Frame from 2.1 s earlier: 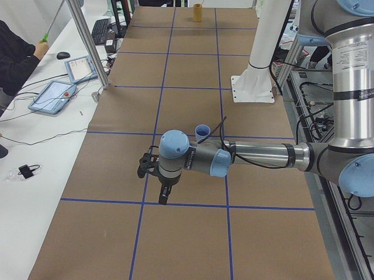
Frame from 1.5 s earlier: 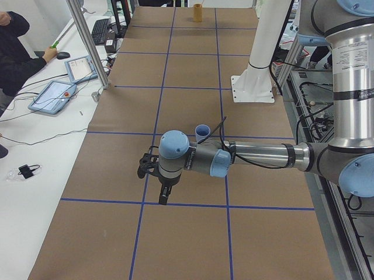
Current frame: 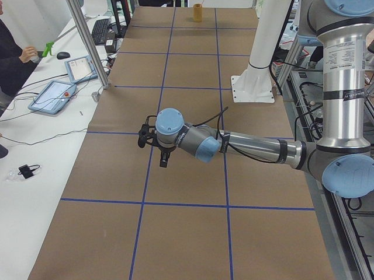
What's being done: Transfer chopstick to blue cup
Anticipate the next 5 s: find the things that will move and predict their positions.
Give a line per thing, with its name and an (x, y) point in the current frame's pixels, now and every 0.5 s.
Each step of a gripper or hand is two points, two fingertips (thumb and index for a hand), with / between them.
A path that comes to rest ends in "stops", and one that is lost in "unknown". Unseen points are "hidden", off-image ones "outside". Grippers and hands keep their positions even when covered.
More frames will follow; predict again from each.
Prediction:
blue cup: hidden hidden hidden (202, 135) (202, 135) (202, 135) (202, 135) (197, 124) (186, 104) (176, 83) (171, 79)
hand on the left: (33, 49)/(37, 53) (16, 69)/(19, 72) (6, 80)/(9, 83) (10, 72)/(13, 75) (14, 69)/(18, 72) (18, 69)/(22, 73) (22, 70)/(26, 73) outside outside outside outside
hand on the right: (36, 55)/(39, 58) (38, 50)/(41, 52) (39, 46)/(41, 49) (38, 47)/(41, 51) outside outside outside outside outside outside outside
robot's left gripper: (165, 167)/(168, 147) (170, 147)/(177, 131) (174, 152)/(181, 137) (185, 150)/(188, 135) (194, 143)/(196, 128) (198, 144)/(200, 130) (197, 145)/(199, 131) (198, 136)/(198, 135) (193, 113)/(193, 113) (178, 83)/(178, 83) (168, 79)/(168, 79)

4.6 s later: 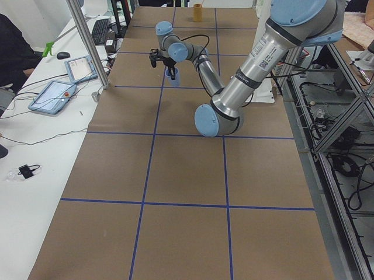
robot's left gripper: (175, 81)/(175, 80) (168, 80)/(167, 79) (169, 82)/(168, 82) (169, 82)/(169, 81) (168, 84)/(167, 80) (169, 87)/(168, 77) (167, 102)/(168, 89) (164, 114)/(165, 101) (166, 128)/(166, 114) (166, 138)/(169, 123) (171, 138)/(175, 123)
robot's right gripper: (188, 3)/outside (189, 3)/outside (189, 2)/outside (189, 2)/outside (189, 2)/outside (189, 2)/outside (188, 2)/outside (189, 2)/outside (192, 1)/outside (199, 2)/outside (204, 4)/outside

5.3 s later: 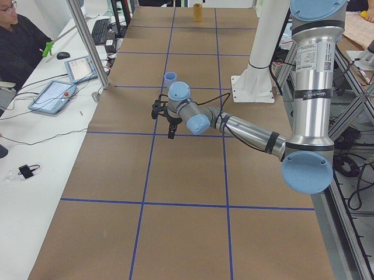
robot's right gripper: (204, 4)/outside (204, 3)/(202, 0) (205, 3)/(204, 0) (205, 2)/(204, 0) (205, 2)/(205, 1) outside outside outside outside outside outside

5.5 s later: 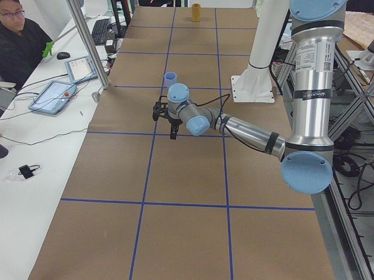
pink chopstick: hidden hidden hidden (164, 49) (169, 57) (173, 65) (176, 70) (175, 72) stops
hand on the left: outside outside outside outside outside outside outside outside (45, 47)/(51, 52) (55, 49)/(62, 53) (64, 51)/(71, 54)
robot's left gripper: (173, 137)/(177, 122) (174, 138)/(177, 123) (173, 141)/(176, 126) (173, 143)/(176, 128) (173, 145)/(176, 129) (173, 146)/(176, 130) (173, 146)/(175, 131) (173, 146)/(175, 131) (170, 147)/(173, 131) (161, 156)/(165, 140) (149, 182)/(156, 164)
robot's right gripper: outside (161, 3)/(161, 2) (165, 24)/(166, 24) (172, 39)/(173, 38) (180, 49)/(180, 49) (183, 55)/(183, 55) (182, 61)/(182, 60) (179, 66)/(179, 62) (172, 51)/(173, 45) (169, 28)/(170, 24) (175, 15)/(173, 10)

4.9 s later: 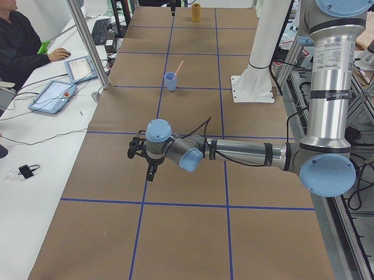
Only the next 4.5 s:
robot's left gripper: (151, 178)/(157, 160) (145, 196)/(155, 178) (147, 206)/(157, 187) (150, 214)/(159, 194) (145, 210)/(153, 190) (144, 208)/(152, 188) (143, 209)/(151, 189) (142, 208)/(149, 188) (141, 208)/(149, 188) (140, 205)/(147, 185)
robot's right gripper: (174, 17)/(173, 12) (181, 9)/(179, 5) (184, 8)/(183, 3) (187, 6)/(186, 1) stops

